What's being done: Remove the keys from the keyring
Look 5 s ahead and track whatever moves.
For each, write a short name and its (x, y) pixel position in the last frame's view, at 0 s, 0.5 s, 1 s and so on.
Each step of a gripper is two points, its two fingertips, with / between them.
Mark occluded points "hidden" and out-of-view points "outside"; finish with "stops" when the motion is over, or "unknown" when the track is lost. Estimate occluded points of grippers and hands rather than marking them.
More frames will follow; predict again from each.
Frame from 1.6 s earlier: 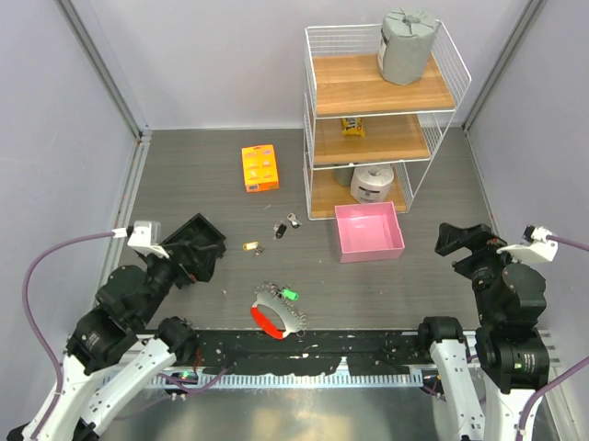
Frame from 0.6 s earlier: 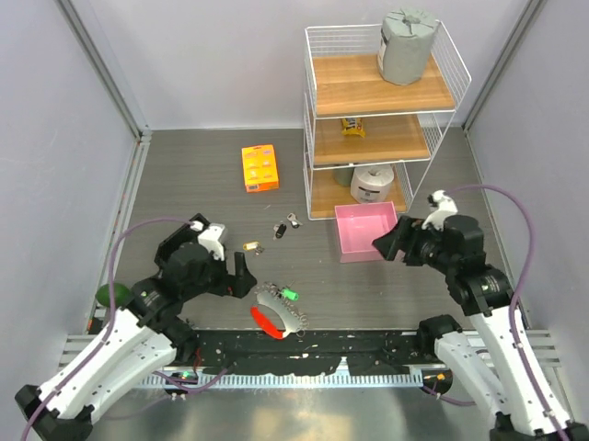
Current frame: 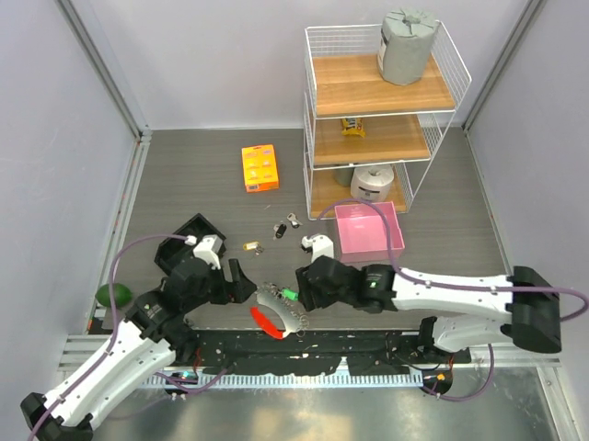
metal keyring holder with red handle: (278, 311) (278, 311) (278, 309) (279, 293) (288, 257) (300, 244) (293, 246) (286, 247) (271, 246) (260, 252) (249, 258)
robot's left gripper: (231, 286)/(255, 285) (227, 281)/(252, 280) (225, 280)/(251, 279) (228, 276)/(254, 276) (232, 245)/(257, 253) (257, 245)/(276, 263) (272, 238)/(281, 258) (280, 245)/(281, 246) (265, 252)/(266, 254) (241, 256)/(241, 259) (241, 257)/(241, 259)
robot's right gripper: (302, 297)/(318, 288) (284, 298)/(299, 295) (285, 302)/(286, 302) (284, 281)/(284, 281) (306, 240)/(307, 240) (317, 232)/(317, 231) (304, 234)/(304, 234) (298, 249)/(309, 237) (323, 244)/(345, 229) (309, 257)/(325, 237) (287, 280)/(291, 255)

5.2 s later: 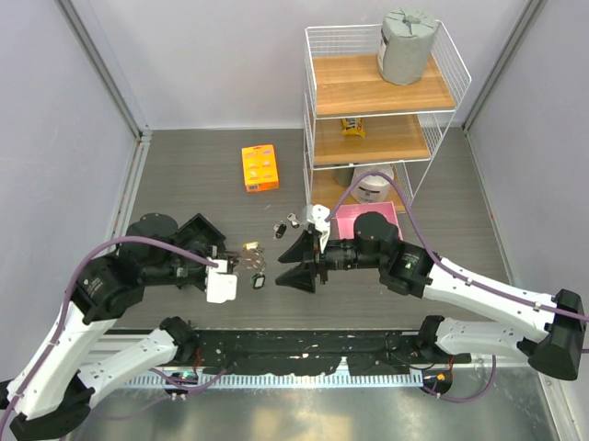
metal keyring holder with red handle: (244, 261) (245, 261) (241, 261) (250, 268) (266, 272) (299, 283) (296, 297) (285, 296) (292, 300) (291, 293) (289, 287)
robot's left gripper: (240, 258)/(240, 261) (240, 259)/(240, 261) (238, 260)/(238, 263) (244, 265)/(244, 267) (260, 272)/(260, 274) (269, 269)/(272, 288) (278, 265)/(280, 286) (284, 277)/(284, 290) (287, 283)/(287, 291) (280, 271)/(282, 286) (281, 273)/(283, 284)
robot's right gripper: (276, 280)/(279, 260) (259, 286)/(260, 270) (258, 272)/(258, 271) (278, 282)/(278, 281) (293, 275)/(294, 275) (294, 272)/(294, 271) (295, 282)/(295, 281) (297, 288)/(297, 288) (294, 289)/(294, 288) (295, 287)/(295, 286) (295, 277)/(295, 276)

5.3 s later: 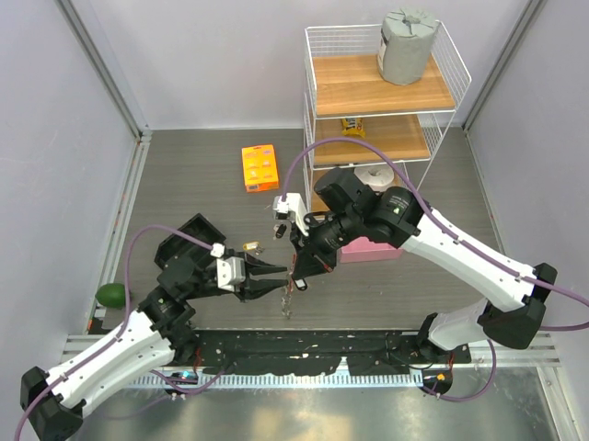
metal keyring holder with red handle: (290, 286) (292, 284) (296, 290) (293, 284) (291, 283) (291, 283) (297, 283) (312, 279) (324, 277) (324, 278) (321, 281)
robot's left gripper: (287, 270)/(288, 281) (290, 273)/(291, 283) (292, 269)/(293, 278) (291, 273)/(291, 273) (289, 276)/(289, 276) (294, 277)/(294, 277) (297, 275)/(297, 275) (312, 266)/(312, 267) (315, 261)/(315, 261) (315, 265)/(315, 265) (313, 266)/(313, 267)
robot's right gripper: (296, 276)/(296, 275) (295, 275)/(295, 275) (294, 277)/(294, 276) (296, 278)/(296, 277) (299, 282)/(300, 281) (297, 283)/(297, 282) (283, 291)/(289, 280) (303, 266)/(309, 249) (332, 255)/(335, 248) (330, 250)/(332, 244) (314, 264)/(314, 259)

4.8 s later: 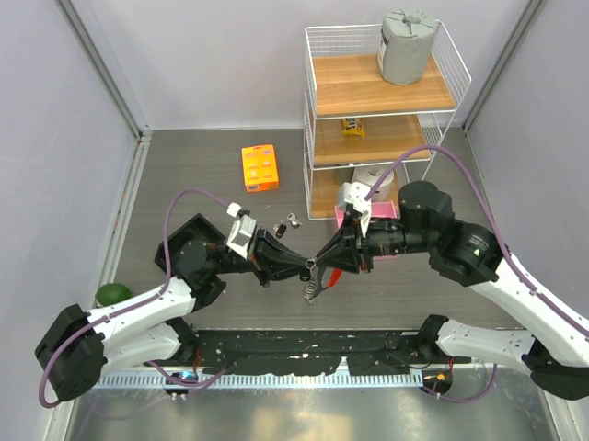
robot's left gripper: (314, 265)/(314, 265) (313, 268)/(313, 268) (313, 270)/(313, 270) (313, 270)/(313, 270) (313, 274)/(313, 274) (313, 274)/(313, 274) (311, 268)/(310, 274) (285, 256)/(288, 275) (301, 256)/(305, 274) (307, 258)/(309, 277) (312, 265)/(312, 266)
robot's right gripper: (317, 261)/(317, 255) (315, 267)/(315, 261) (314, 266)/(315, 261) (314, 267)/(314, 263) (312, 270)/(312, 270) (312, 274)/(312, 271) (314, 271)/(314, 271) (322, 269)/(322, 268) (317, 262)/(317, 261) stops

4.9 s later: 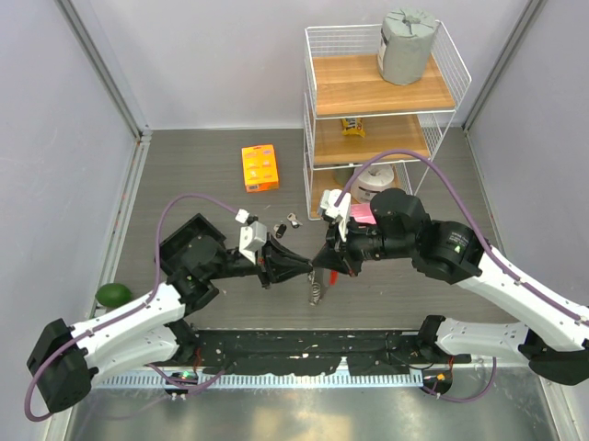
metal keyring holder with red handle: (321, 282) (310, 284) (309, 283) (313, 284) (308, 287) (308, 288) (304, 289) (302, 285) (301, 281) stops
robot's left gripper: (312, 264)/(312, 267) (304, 268)/(304, 269) (301, 267)/(301, 267) (304, 269)/(304, 269) (303, 269)/(303, 270) (299, 269)/(299, 269) (295, 269)/(295, 270) (294, 269)/(294, 269) (293, 263)/(293, 263) stops
robot's right gripper: (313, 262)/(314, 261) (314, 264)/(314, 264) (314, 267)/(314, 266) (313, 267)/(313, 266) (308, 276)/(308, 276) (306, 277)/(306, 277) (305, 277)/(305, 277) (301, 280)/(303, 273) (311, 284)/(315, 267) (312, 273)/(315, 258) (305, 266)/(307, 256)

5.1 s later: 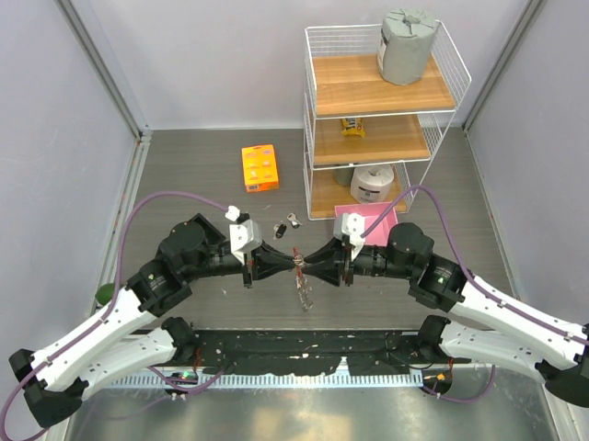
metal keyring holder with red handle: (302, 278) (302, 281) (302, 284) (298, 288) (299, 293) (300, 288) (303, 281) (305, 279) (306, 282) (304, 285) (304, 288)
robot's right gripper: (302, 269)/(304, 260) (304, 268)/(304, 267) (304, 268)/(304, 268) (303, 275)/(303, 274) (303, 282)/(303, 281) (307, 281)/(310, 269) (316, 277)/(320, 262) (312, 270)/(316, 256) (310, 271)/(312, 262) (307, 276)/(308, 269) (307, 274)/(307, 270)

